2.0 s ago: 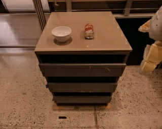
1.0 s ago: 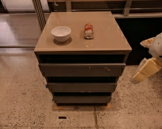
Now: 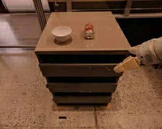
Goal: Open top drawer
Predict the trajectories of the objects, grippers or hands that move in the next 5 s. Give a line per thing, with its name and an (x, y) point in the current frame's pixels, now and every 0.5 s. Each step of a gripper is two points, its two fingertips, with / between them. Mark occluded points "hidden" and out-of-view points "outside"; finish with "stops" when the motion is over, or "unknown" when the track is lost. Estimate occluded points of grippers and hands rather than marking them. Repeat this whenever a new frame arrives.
robot gripper with yellow fingers: (115, 70)/(129, 50) (118, 63)/(123, 56) (116, 62)/(118, 60) (112, 65)/(114, 63) (109, 67)/(110, 66) (108, 67)/(110, 65) (108, 66)/(110, 65) (102, 65)/(104, 64) (102, 66)/(104, 64) (100, 63)/(102, 62) (99, 61)/(100, 60)

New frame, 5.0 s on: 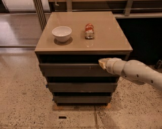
grey top drawer: (83, 69) (83, 69) (83, 69) (83, 69) (83, 69) (83, 70) (83, 71) (83, 72) (83, 73) (83, 74) (83, 76)
robot gripper with yellow fingers: (99, 61)/(100, 60) (98, 60)/(100, 59) (97, 60)/(99, 59) (97, 60)/(99, 59) (98, 60)/(99, 59) (97, 61)/(99, 60) (97, 62)/(99, 61) (100, 63)/(102, 62) (100, 65)/(102, 64) (101, 67)/(102, 66) (102, 71)/(103, 70)

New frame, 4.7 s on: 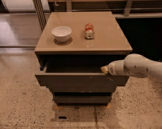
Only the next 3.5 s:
grey top drawer: (83, 75) (83, 76) (83, 79) (83, 80) stops
robot gripper with yellow fingers: (101, 68)/(103, 67) (102, 72)/(103, 71) (103, 76)/(105, 75) (104, 79)/(105, 78) (105, 79)/(106, 78) (107, 72)/(108, 70) (104, 72)/(108, 69) (103, 73)/(108, 69)

